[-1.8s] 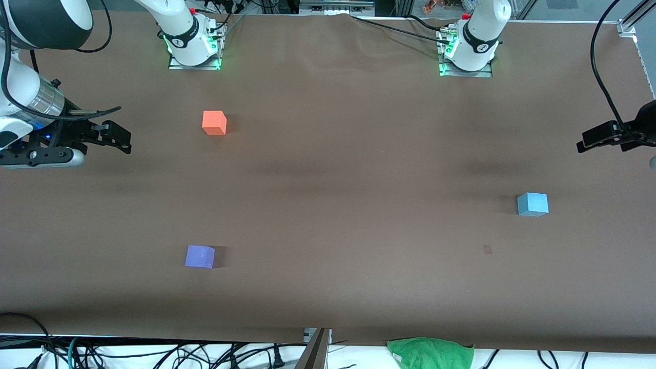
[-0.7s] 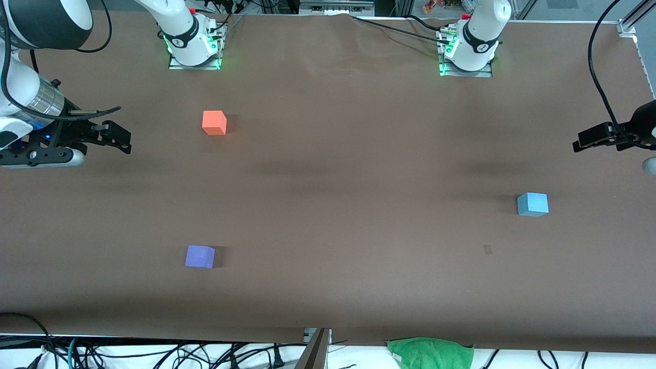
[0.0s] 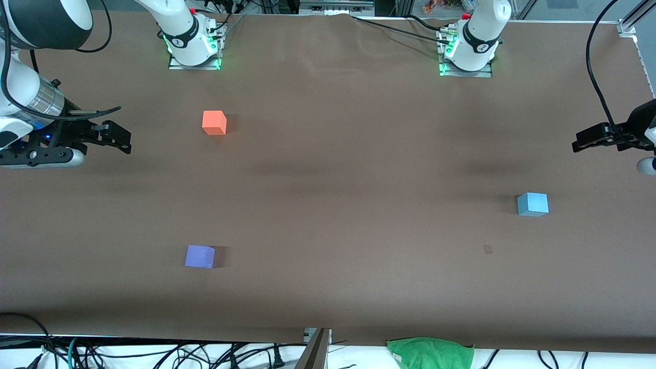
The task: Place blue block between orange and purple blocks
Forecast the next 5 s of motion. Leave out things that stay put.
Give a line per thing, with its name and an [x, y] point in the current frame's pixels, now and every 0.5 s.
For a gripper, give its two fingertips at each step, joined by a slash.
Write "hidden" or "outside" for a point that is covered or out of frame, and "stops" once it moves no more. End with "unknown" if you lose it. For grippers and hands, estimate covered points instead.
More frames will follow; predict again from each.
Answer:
light blue block: [533, 204] [533, 204] [533, 204] [533, 204] [533, 204] [533, 204] [533, 204] [533, 204] [529, 209] [482, 210] [413, 198]
robot's left gripper: [575, 148]/[616, 146] [574, 154]/[613, 152] [567, 169]/[604, 166] [552, 194]/[585, 191] [539, 205]/[568, 206] [524, 206]/[550, 207] [520, 202]/[545, 205] [525, 201]/[544, 203] [524, 204]/[540, 207] [477, 205]/[494, 207] [405, 191]/[423, 192]

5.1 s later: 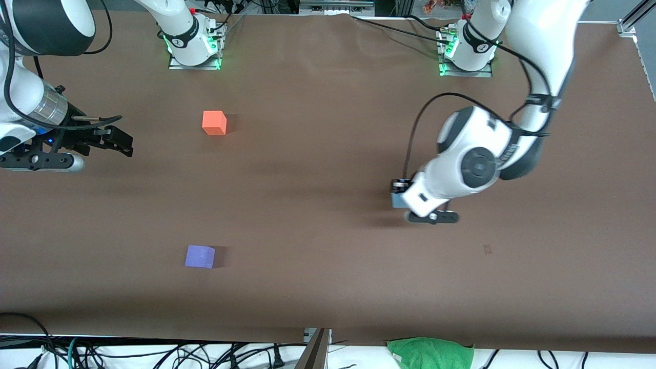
light blue block: [405, 197] [367, 198] hidden hidden hidden hidden [343, 190] stops
robot's left gripper: [398, 190]/[416, 190] [354, 194]/[372, 195] [338, 188]/[355, 188] [333, 187]/[352, 185] [339, 199]/[366, 195] [390, 213]/[421, 209] [479, 207]/[514, 208] [543, 162]/[585, 165] [531, 132]/[570, 133] [533, 133]/[571, 133] [537, 133]/[576, 133]
robot's right gripper: [91, 152]/[130, 153] [95, 154]/[134, 154] [126, 170]/[161, 170] [144, 176]/[178, 175] [146, 176]/[179, 174] [182, 176]/[213, 174] [281, 176]/[310, 180] [321, 177]/[349, 182] [330, 182]/[357, 185] [333, 187]/[358, 189] [334, 193]/[352, 194]

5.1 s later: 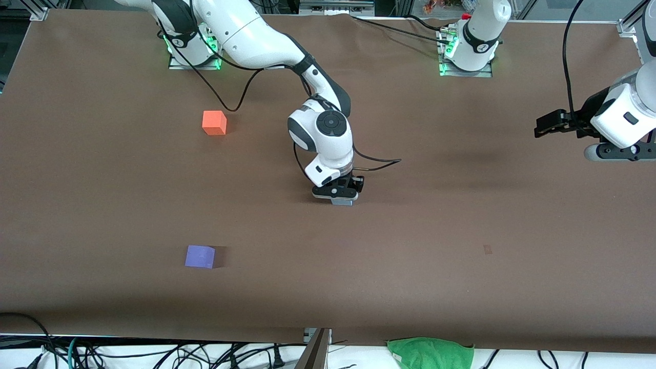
light blue block: [341, 194] [306, 199] [255, 200] [213, 189] stops
robot's right gripper: [333, 193]/[351, 195] [302, 201]/[321, 201] [237, 198]/[256, 197] [203, 187]/[222, 186] [199, 187]/[217, 187] [199, 188]/[216, 188] [200, 187]/[217, 188] [195, 186]/[221, 188] [191, 190]/[219, 192] [166, 158]/[199, 157] [120, 132]/[157, 129]

